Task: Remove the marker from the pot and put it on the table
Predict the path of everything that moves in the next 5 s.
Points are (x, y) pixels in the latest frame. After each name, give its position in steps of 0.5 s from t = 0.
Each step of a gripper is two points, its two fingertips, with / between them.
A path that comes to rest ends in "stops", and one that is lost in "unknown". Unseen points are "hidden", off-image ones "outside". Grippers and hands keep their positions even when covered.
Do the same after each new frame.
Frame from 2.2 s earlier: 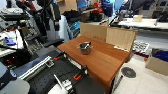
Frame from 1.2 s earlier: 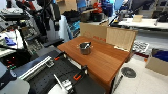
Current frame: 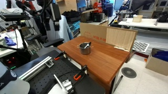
black and white marker: (87, 46) (87, 46) (87, 46) (87, 46) (87, 46) (87, 46) (87, 46) (87, 46) (90, 43) (95, 40) (100, 46)
gripper: (57, 31)/(49, 31) (58, 30)/(49, 31) (68, 31)/(61, 31) (81, 37)/(75, 35) (91, 41)/(86, 37) (92, 45)/(88, 41) (93, 45)/(89, 42) (92, 44)/(91, 43) (94, 42)/(94, 42) (103, 32)/(102, 31) (109, 39)/(108, 38)

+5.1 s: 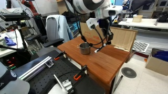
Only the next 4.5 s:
black and white marker: (102, 47) (100, 52) (98, 57) (97, 61) stops
gripper: (110, 44)/(109, 42) (110, 56)/(109, 55) (106, 60)/(105, 58) (106, 61)/(103, 58) (108, 59)/(103, 52) (109, 44)/(104, 39) (107, 39)/(101, 35) stops

